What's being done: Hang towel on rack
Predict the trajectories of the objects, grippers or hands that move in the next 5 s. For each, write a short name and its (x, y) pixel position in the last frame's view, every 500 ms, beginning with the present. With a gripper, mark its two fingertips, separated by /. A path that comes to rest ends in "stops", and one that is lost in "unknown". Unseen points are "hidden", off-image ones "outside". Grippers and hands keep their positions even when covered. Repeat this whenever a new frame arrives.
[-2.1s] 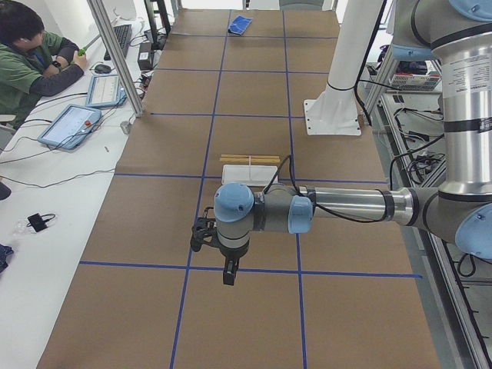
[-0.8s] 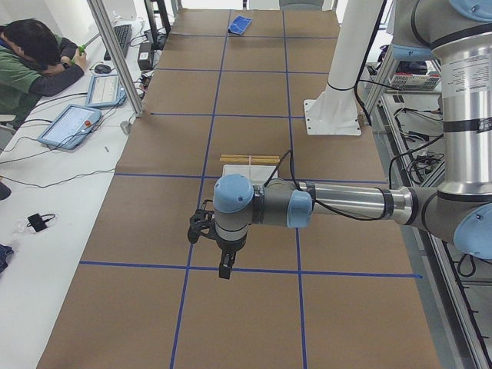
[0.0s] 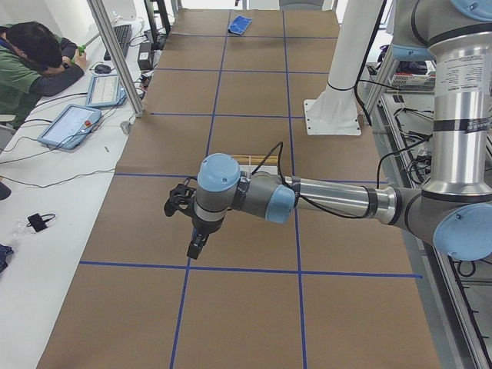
blue towel: (240, 25) (240, 25) (240, 25) (240, 25) (240, 25) (240, 25) (239, 25) (238, 25) (232, 26) (226, 27) (221, 40)
robot's left gripper: (196, 254)/(209, 229) (193, 258)/(206, 232) (194, 259)/(207, 233) (194, 258)/(207, 232) (194, 257)/(207, 232) (194, 258)/(208, 233) (194, 259)/(208, 234) (195, 260)/(208, 235) (195, 260)/(208, 235) (194, 255)/(207, 230) (187, 229)/(202, 205)
robot's right gripper: (236, 5)/outside (235, 11)/(230, 3) (227, 22)/(223, 12) (229, 27)/(224, 18) (231, 30)/(227, 21) (233, 31)/(229, 24) (231, 30)/(229, 27) (229, 28)/(229, 28) (225, 22)/(225, 22) (220, 17)/(220, 16) (217, 19)/(216, 19)

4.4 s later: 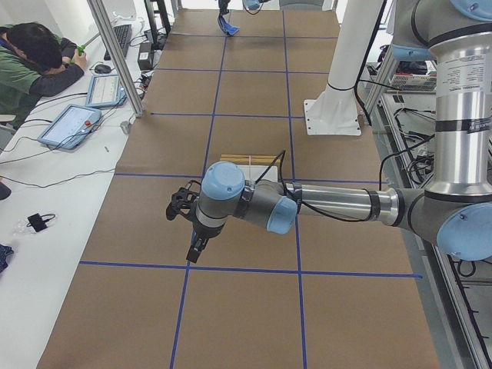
blue towel: (227, 26) (222, 39) (216, 52) (212, 63) (212, 69) (218, 87) (222, 92) (227, 97) stops
robot's left gripper: (194, 256)/(207, 231) (188, 233)/(203, 208) (182, 194)/(199, 174) (189, 151)/(207, 136) (204, 123)/(220, 108) (217, 108)/(232, 96) (221, 98)/(236, 87) (224, 96)/(238, 85) (225, 95)/(239, 85) (227, 94)/(237, 87) (231, 93)/(232, 91)
robot's right gripper: (221, 17)/(220, 16) (217, 18)/(217, 18) (213, 29)/(212, 28) (210, 44)/(210, 43) (212, 54)/(212, 54) (217, 66)/(217, 66) (224, 73)/(223, 73) (228, 77)/(228, 77) stops

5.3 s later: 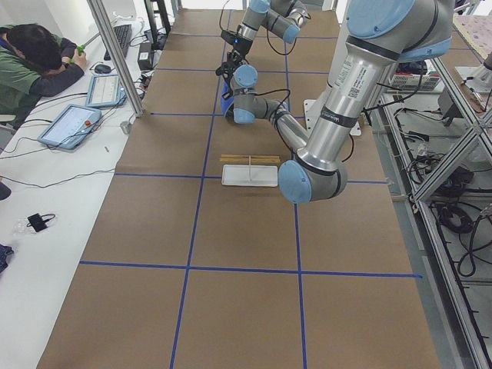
blue towel: (229, 98) (229, 101) (228, 104) (229, 113) (230, 129) (230, 141) (230, 152) (231, 163) stops
robot's left gripper: (231, 93)/(232, 92) (232, 92)/(232, 92) (232, 95)/(232, 95) (235, 103)/(236, 103) (234, 117)/(233, 117) (233, 140)/(233, 139) (236, 163)/(236, 163) (234, 175)/(234, 173) (226, 195)/(227, 172) (202, 238)/(211, 213) (205, 282)/(213, 254)
robot's right gripper: (229, 78)/(229, 78) (231, 74)/(228, 71) (225, 57)/(219, 52) (215, 45)/(211, 37) (210, 36)/(207, 28) (212, 25)/(208, 17) (219, 17)/(215, 8) (221, 15)/(217, 6) (225, 13)/(221, 5) (230, 9)/(227, 1) (237, 7)/outside

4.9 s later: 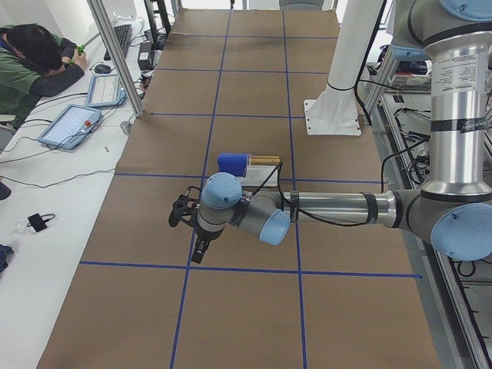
robot's left gripper: (200, 269)/(209, 243) (223, 292)/(227, 263) (233, 284)/(236, 255) (234, 277)/(237, 248) (236, 276)/(239, 247) (236, 275)/(239, 247) (236, 275)/(239, 246) (236, 275)/(239, 246) (236, 274)/(239, 246) (237, 275)/(240, 246) (242, 274)/(245, 245)
robot's right gripper: (235, 7)/outside (242, 9)/(240, 1) (243, 11)/(241, 4) stops

